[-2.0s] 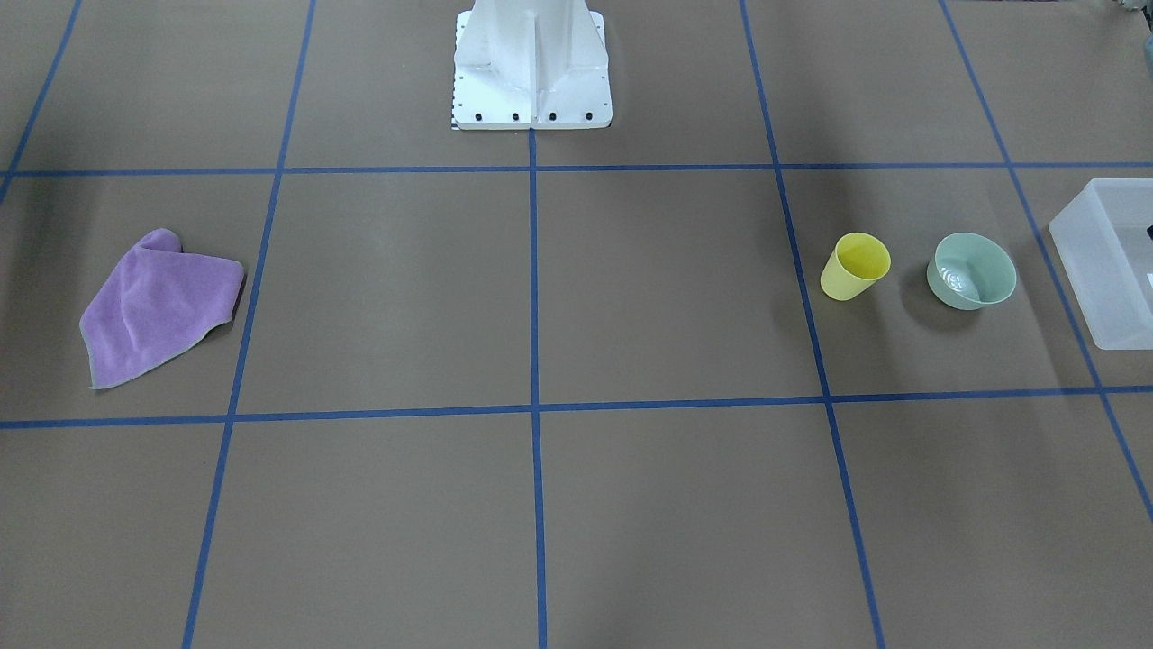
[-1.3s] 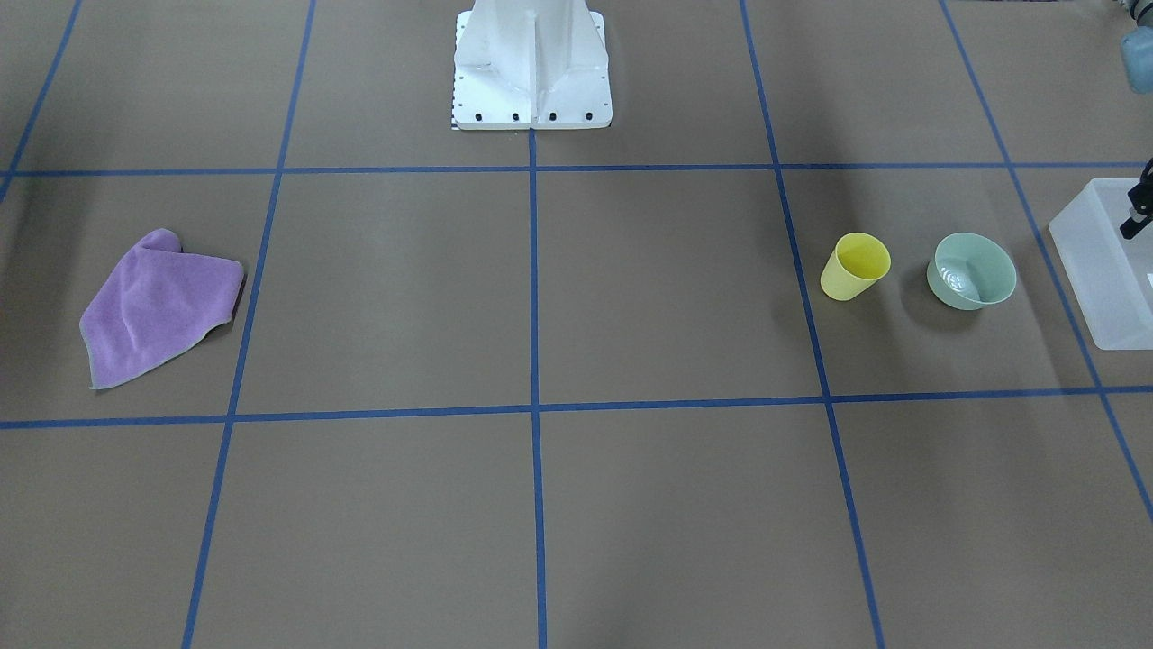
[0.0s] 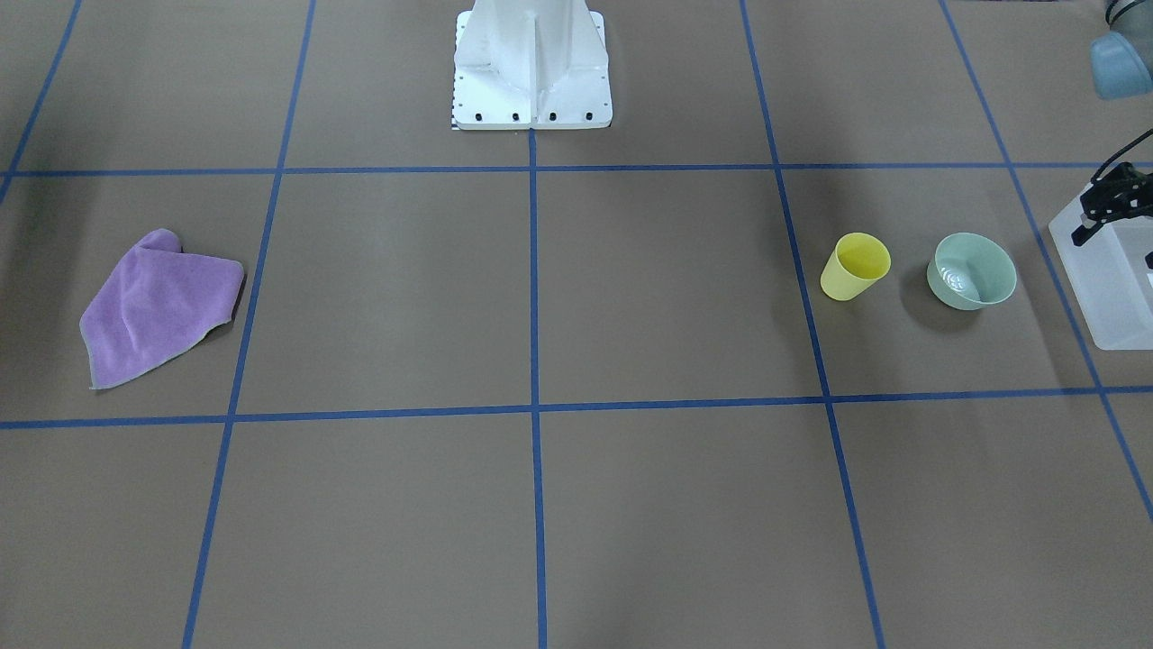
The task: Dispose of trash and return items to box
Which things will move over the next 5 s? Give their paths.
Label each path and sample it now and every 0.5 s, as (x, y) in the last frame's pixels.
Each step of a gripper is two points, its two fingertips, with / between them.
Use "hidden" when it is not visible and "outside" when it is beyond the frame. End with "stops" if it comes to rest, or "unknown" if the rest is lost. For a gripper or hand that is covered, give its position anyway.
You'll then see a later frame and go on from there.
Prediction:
yellow cup: (854, 267) (854, 267) (854, 267) (854, 267) (854, 267) (906, 264) (973, 260) (1065, 266) (1151, 272) hidden hidden
robot's left gripper: (1138, 264)/(1070, 242) (1056, 256)/(994, 236) (961, 267)/(901, 255) (911, 264)/(858, 253) (889, 265)/(854, 257) (872, 261)/(871, 260) (966, 263)/(964, 263) (1151, 262)/(1149, 261) outside stops
robot's right gripper: outside outside outside outside outside outside outside (39, 280)/outside (93, 287)/(29, 300) (109, 286)/(46, 299) (120, 286)/(57, 299)

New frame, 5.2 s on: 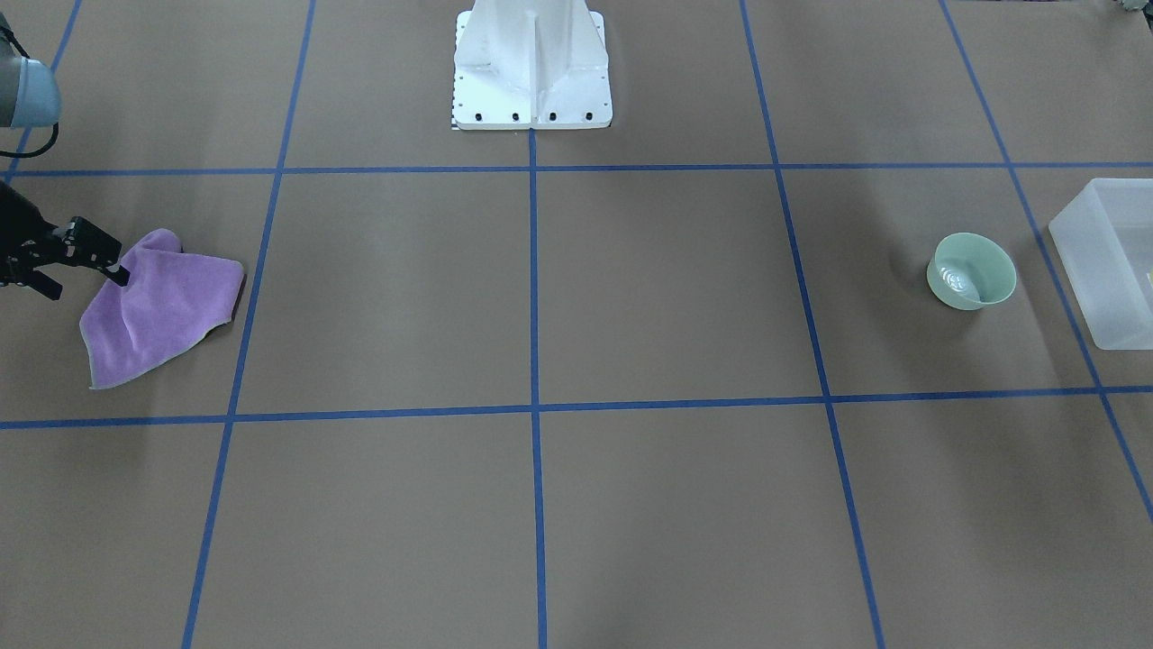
purple cloth: (155, 306) (155, 306) (155, 306) (155, 306) (155, 306) (155, 306) (155, 306) (146, 305) (109, 298) (72, 292) (41, 287)
robot's left gripper: outside outside outside outside outside outside outside outside/(1150, 261) outside/(1150, 264) outside/(1150, 264) outside/(1127, 267)
robot's right gripper: (127, 286)/(64, 300) (137, 287)/(74, 301) (140, 287)/(77, 302) (140, 287)/(78, 302) (142, 288)/(79, 303) (142, 288)/(79, 303) (156, 292)/(94, 302) (200, 278)/(139, 290) (189, 269)/(143, 282) (138, 276)/(135, 277) outside

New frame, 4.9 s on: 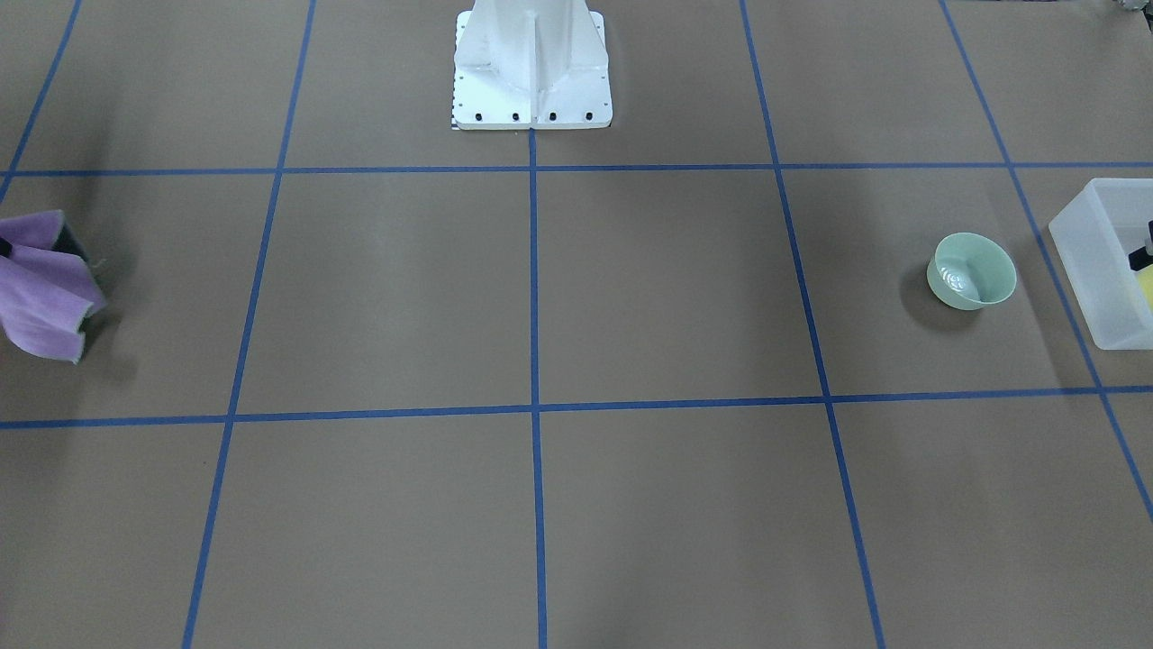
pale green bowl: (971, 272) (971, 272) (971, 272) (971, 272) (971, 272) (971, 272) (971, 272) (971, 272) (970, 271) (965, 265) (1018, 261)
robot's left gripper: outside/(1130, 267) outside/(1118, 269) outside/(1108, 271) outside/(1106, 271) outside/(1105, 271) (1140, 305)/(1079, 284) (1091, 338)/(1034, 320) (1051, 306)/(999, 286) (1024, 292)/(996, 281) (1003, 284)/(1002, 283) (1020, 273)/(1018, 272)
robot's right gripper: (12, 259)/(9, 260) outside outside outside outside outside outside outside outside outside outside

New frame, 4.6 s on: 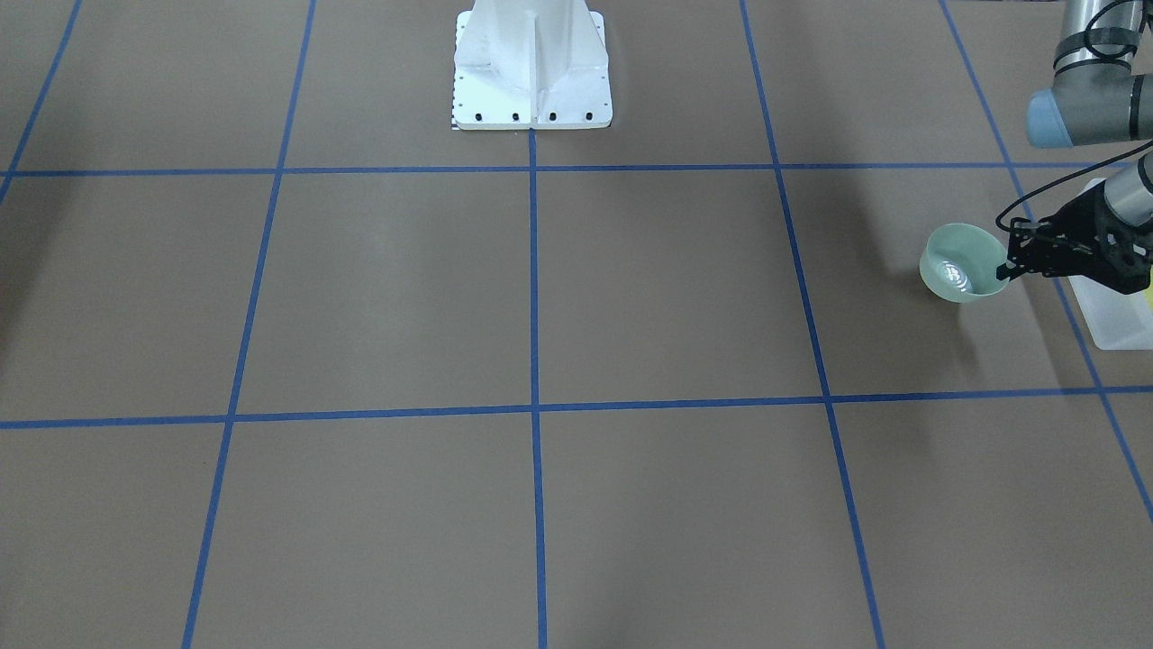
pale green bowl: (964, 263) (1039, 260) (1112, 258) hidden hidden hidden hidden hidden hidden hidden hidden
robot's left gripper: (999, 279)/(998, 278) (1049, 274)/(1048, 273) outside outside outside outside outside outside outside outside outside

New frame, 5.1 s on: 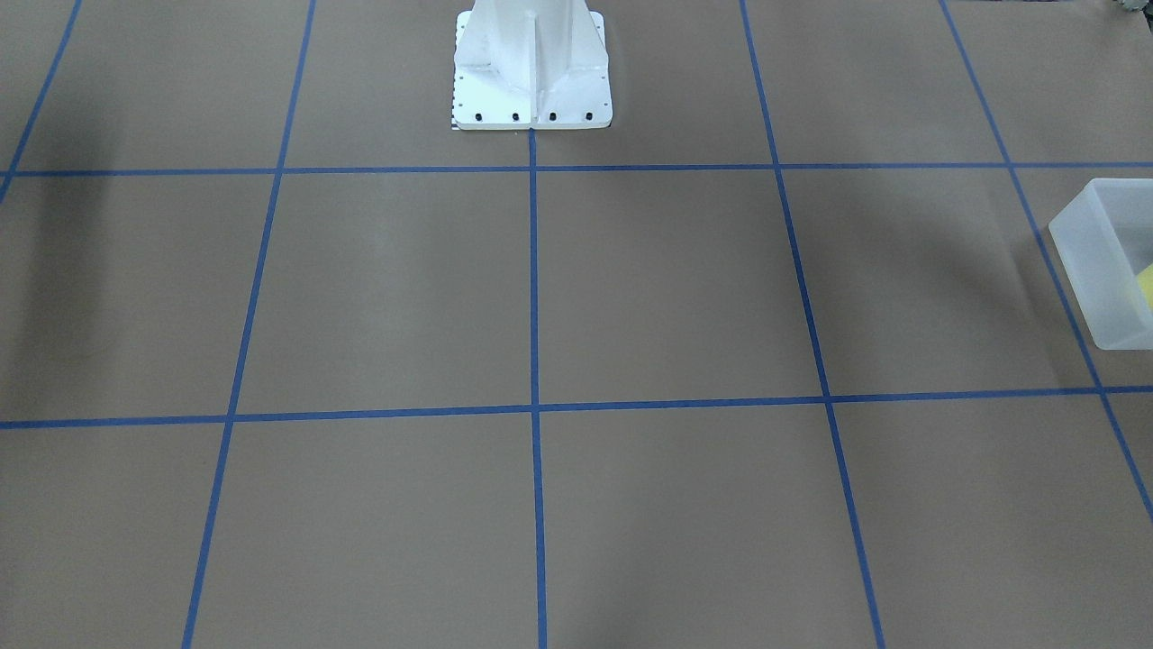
robot's left gripper: outside outside outside outside outside outside outside outside outside outside outside/(1151, 241)

